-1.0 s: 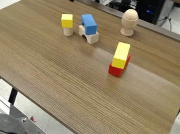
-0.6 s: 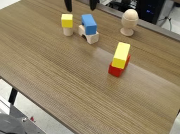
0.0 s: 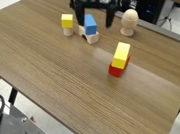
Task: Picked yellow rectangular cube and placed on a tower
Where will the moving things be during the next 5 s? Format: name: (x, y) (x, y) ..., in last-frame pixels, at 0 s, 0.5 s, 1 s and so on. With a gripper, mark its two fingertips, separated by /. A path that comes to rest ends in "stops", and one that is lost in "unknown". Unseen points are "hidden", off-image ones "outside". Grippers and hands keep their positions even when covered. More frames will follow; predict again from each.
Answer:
yellow rectangular block: (121, 55) (121, 55) (121, 55) (121, 55) (121, 55) (121, 55) (121, 55) (121, 55) (119, 53) (111, 34) (99, 5)
black robot gripper: (82, 26)/(108, 27) (97, 41)/(124, 47) (109, 44)/(136, 52) (107, 36)/(132, 41) (105, 37)/(129, 41) (105, 40)/(130, 44) (107, 46)/(131, 50) (110, 52)/(130, 56) (110, 53)/(127, 56) (103, 36)/(119, 37) (91, 9)/(106, 7)

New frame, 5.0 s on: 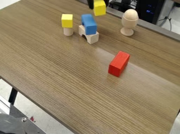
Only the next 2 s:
yellow rectangular block: (99, 5) (95, 9) (91, 5) (88, 7) (89, 9)
black robot gripper: (91, 9)/(106, 7) (87, 12)/(102, 11) (83, 9)/(98, 7) (81, 11)/(95, 9) (81, 13)/(96, 11)

